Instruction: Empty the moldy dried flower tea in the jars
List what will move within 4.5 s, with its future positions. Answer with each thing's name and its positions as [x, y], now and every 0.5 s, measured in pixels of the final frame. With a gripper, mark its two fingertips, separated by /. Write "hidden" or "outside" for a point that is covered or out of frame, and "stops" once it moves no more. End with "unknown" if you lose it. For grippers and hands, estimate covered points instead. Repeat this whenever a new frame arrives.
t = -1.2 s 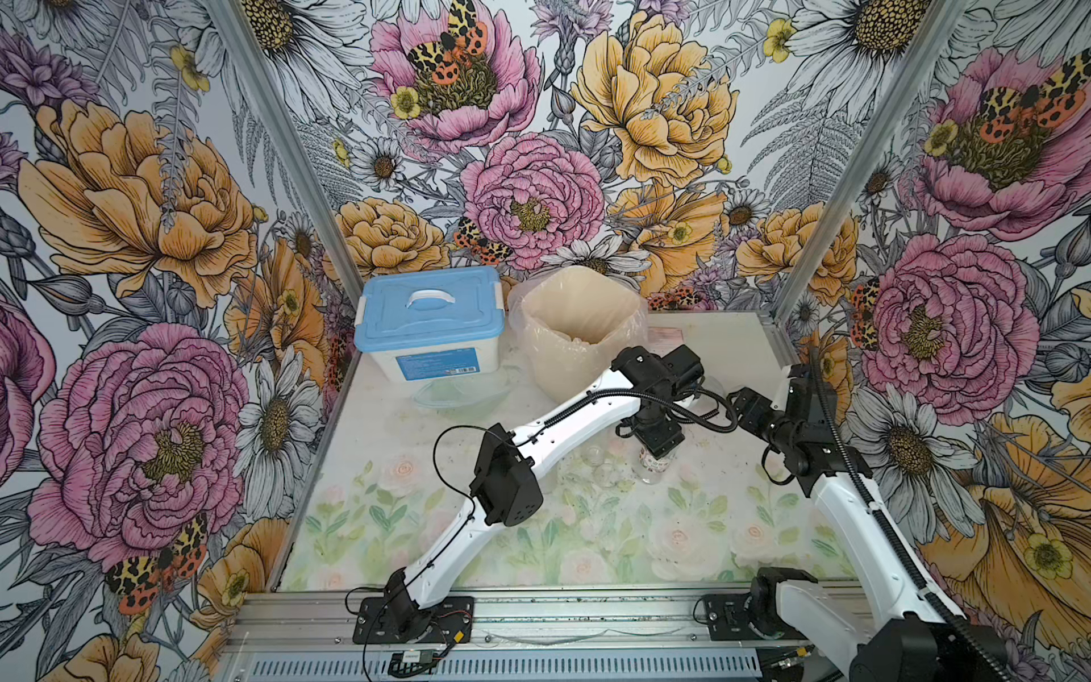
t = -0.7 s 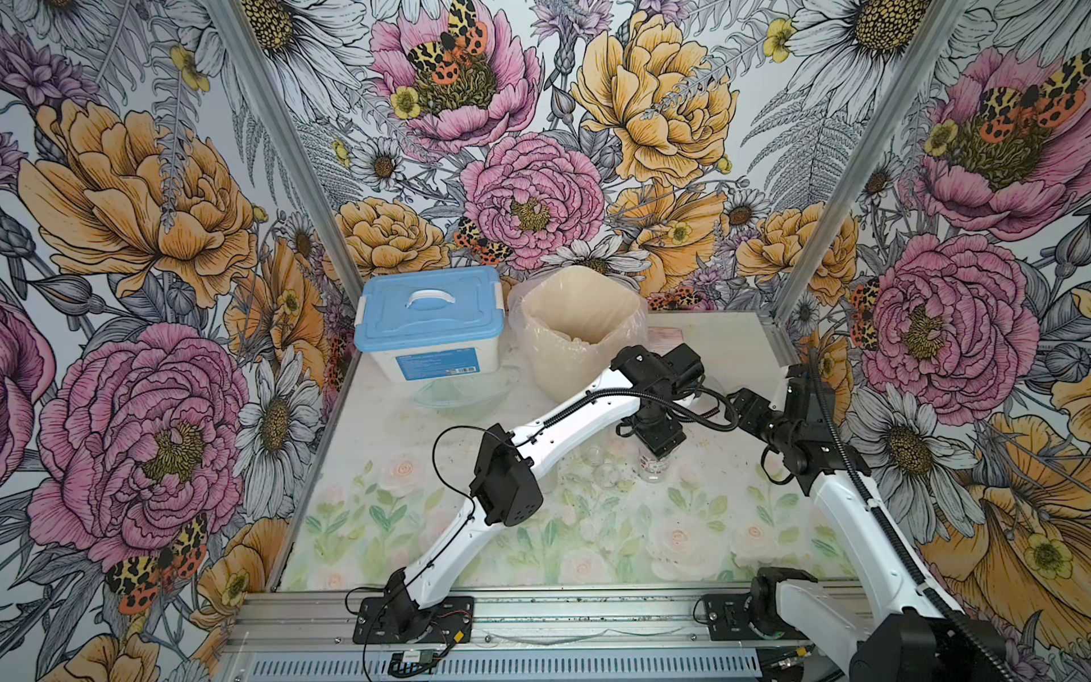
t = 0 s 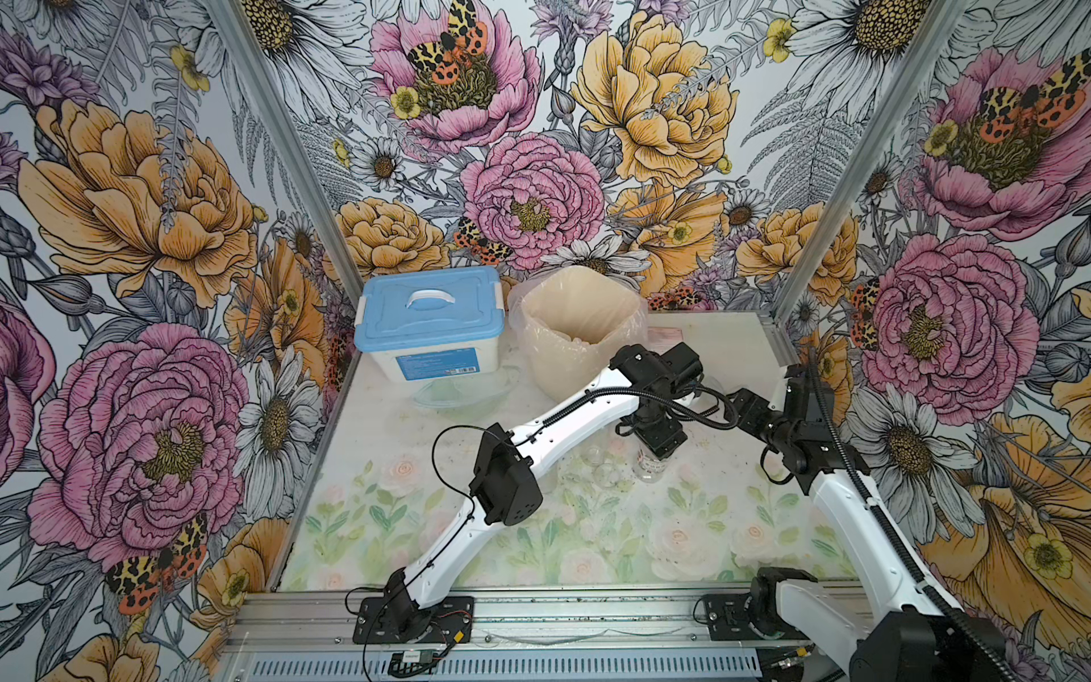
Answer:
robot's left gripper: [641, 428]/[668, 455] [648, 410]/[678, 439] [612, 346]/[654, 382] [445, 352]/[500, 360] [372, 417]/[416, 396] [400, 409]/[444, 395] [397, 406]/[442, 396] stops
robot's right gripper: [727, 398]/[761, 417] [727, 399]/[761, 418] [724, 398]/[761, 415] [724, 397]/[765, 412] [719, 414]/[762, 423] [712, 404]/[755, 407] [710, 392]/[753, 395] [709, 397]/[751, 400] [712, 395]/[755, 399] [717, 396]/[760, 402]

